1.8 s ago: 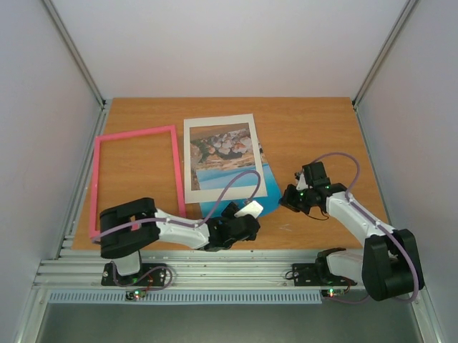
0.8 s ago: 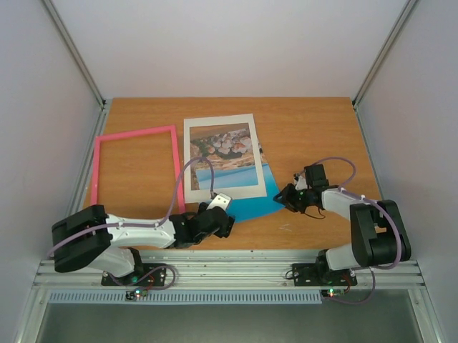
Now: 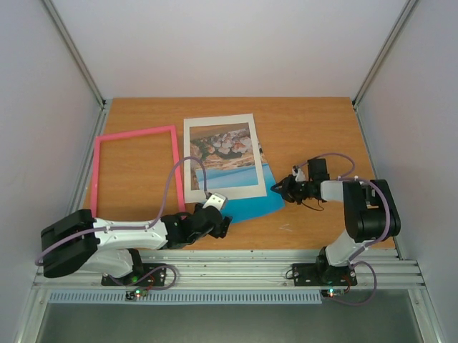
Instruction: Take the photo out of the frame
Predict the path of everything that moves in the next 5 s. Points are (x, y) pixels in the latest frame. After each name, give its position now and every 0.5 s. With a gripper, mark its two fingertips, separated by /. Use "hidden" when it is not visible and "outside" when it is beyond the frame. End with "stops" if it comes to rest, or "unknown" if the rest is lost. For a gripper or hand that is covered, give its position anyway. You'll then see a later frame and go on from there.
beach landscape photo: (233, 175) (233, 175) (249, 172) (276, 164) (290, 151) (276, 151) (253, 157) (244, 163) (239, 169) (234, 174) (231, 174)
robot's left gripper: (214, 209)/(233, 220) (213, 209)/(232, 219) (206, 206)/(225, 215) (198, 206)/(218, 214) (193, 204)/(214, 212) (187, 190)/(209, 197) (205, 156)/(225, 175) (221, 143)/(231, 171) (228, 149)/(230, 175) (227, 153)/(227, 175) (228, 159)/(228, 170)
robot's right gripper: (271, 190)/(274, 191) (273, 188)/(273, 188) (283, 175)/(283, 175) (302, 158)/(302, 158) (304, 142)/(304, 142) (281, 146)/(281, 146) (270, 153)/(270, 153) (265, 156)/(265, 156) (258, 162)/(258, 162) stops

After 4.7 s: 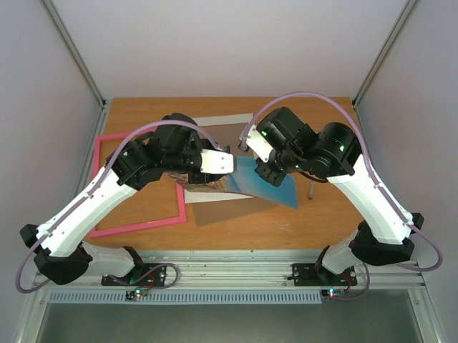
beach landscape photo: (233, 174) (230, 175) (227, 176) (225, 183) (234, 173) (243, 162) (252, 156) (241, 171) (243, 179) (243, 183) (241, 185)
robot's left gripper: (229, 156)/(229, 173) (227, 158)/(227, 167) (231, 166)/(231, 166) (230, 169)/(230, 169) (238, 149)/(238, 149) (250, 134)/(250, 134) (247, 137)/(247, 137) (211, 153)/(211, 153) (217, 161)/(217, 161) (207, 165)/(217, 164) (161, 161)/(187, 158)
robot's right gripper: (258, 163)/(258, 163) (256, 164)/(256, 164) (256, 165)/(256, 165) (259, 170)/(262, 155) (272, 164)/(283, 143) (284, 169)/(306, 147) (303, 172)/(336, 151) (296, 177)/(326, 156) (293, 182)/(322, 162) (298, 184)/(327, 165) (311, 186)/(343, 170)

